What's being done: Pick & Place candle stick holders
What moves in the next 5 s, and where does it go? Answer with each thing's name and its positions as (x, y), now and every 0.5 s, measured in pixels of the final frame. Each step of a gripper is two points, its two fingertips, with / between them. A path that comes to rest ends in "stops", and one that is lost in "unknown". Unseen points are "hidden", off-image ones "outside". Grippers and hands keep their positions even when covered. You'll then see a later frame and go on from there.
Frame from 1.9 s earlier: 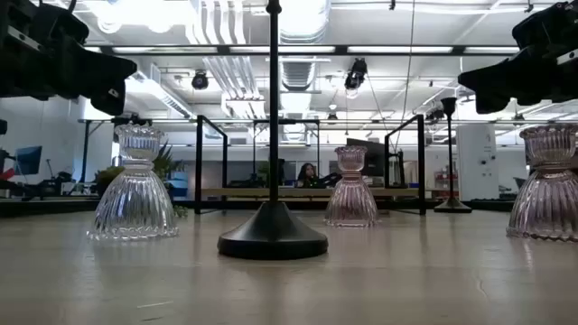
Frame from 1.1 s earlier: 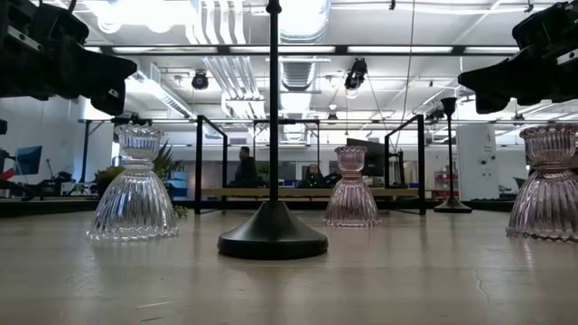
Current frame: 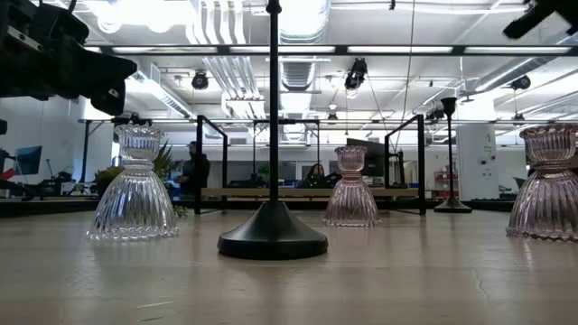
robot's right gripper: outside outside outside (439, 39)/(439, 39) (452, 91)/(452, 91) (462, 106)/(464, 106) (453, 127)/(467, 128) (443, 150)/(459, 148) (440, 147)/(456, 144) (439, 143)/(453, 140) (460, 148)/(473, 145)

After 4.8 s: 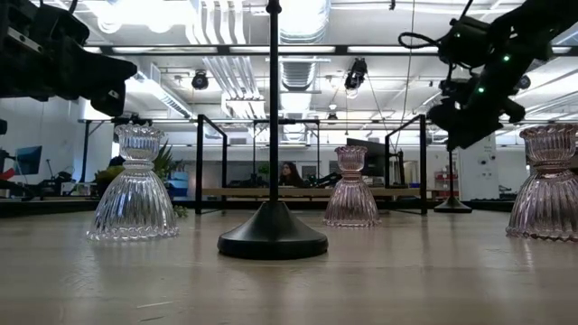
robot's right gripper: (453, 153)/(465, 150) (455, 133)/(466, 131) (453, 133)/(464, 131) (448, 132)/(457, 132) (448, 132)/(457, 131) (440, 144)/(448, 142) (444, 152)/(449, 151) (448, 153)/(455, 153) (443, 144)/(456, 146) (451, 142)/(463, 141) (438, 144)/(448, 143)

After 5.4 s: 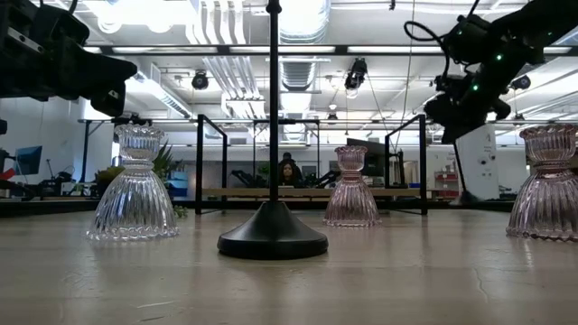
black metal candlestick holder: (459, 152) (428, 84) (376, 48) (345, 90) (319, 113) (313, 129) (311, 137) stops
robot's right gripper: (444, 142)/(444, 142) (424, 50)/(425, 50) (366, 41)/(366, 41) (335, 82)/(335, 82) (310, 102)/(310, 102) (303, 119)/(303, 119) (303, 130)/(303, 130) (303, 133)/(304, 134) (304, 131)/(311, 133) (332, 119)/(337, 124) (352, 65)/(347, 74)

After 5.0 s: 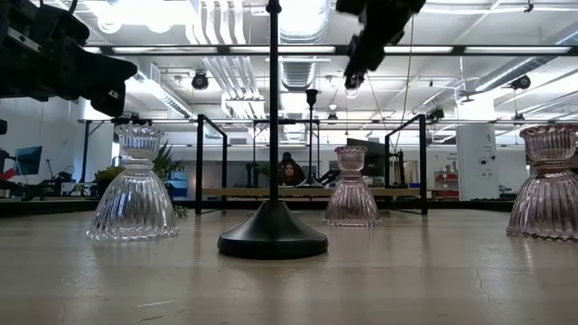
black metal candlestick holder: (273, 125) (273, 125) (273, 125) (273, 125) (295, 119) (316, 59) (340, 11) (364, 7) (360, 32) (363, 50) (359, 77)
robot's right gripper: (352, 65)/(347, 74) (341, 42)/(331, 57) (330, 113)/(318, 125) (267, 81)/(257, 99) (263, 54)/(262, 55) outside outside outside (352, 9)/(352, 9) (355, 41)/(355, 41) (352, 66)/(353, 66)

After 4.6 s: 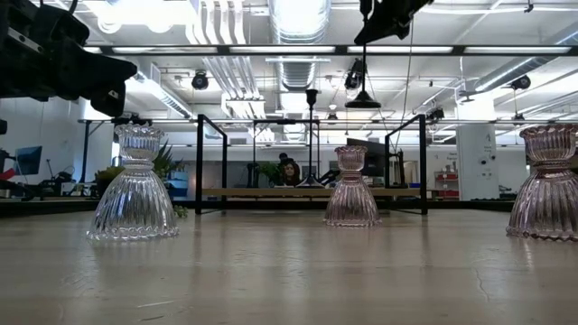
black metal candlestick holder: (364, 54) (357, 82) (350, 110) (350, 119) (350, 127) (350, 135) (348, 138) (346, 139) (344, 144) stops
robot's right gripper: (356, 45)/(356, 45) (351, 74)/(352, 74) (342, 109)/(342, 109) (339, 127)/(339, 127) (344, 133)/(344, 133) (343, 127)/(343, 127) (340, 128)/(341, 128) (340, 135)/(340, 135) (336, 139)/(336, 139) stops

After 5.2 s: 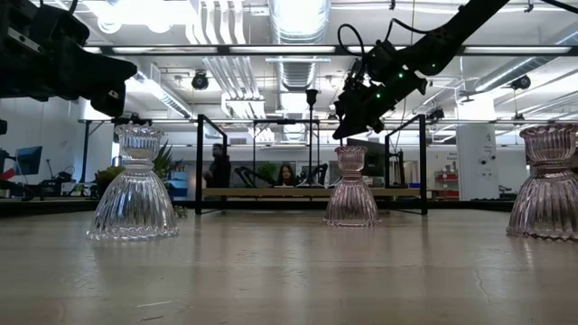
robot's right gripper: (334, 138)/(334, 138) (334, 137)/(334, 137) (334, 139)/(335, 139) (339, 140)/(346, 142) (367, 121)/(373, 124) (402, 96)/(407, 100) (437, 114)/(438, 117) (441, 88)/(442, 89) stops

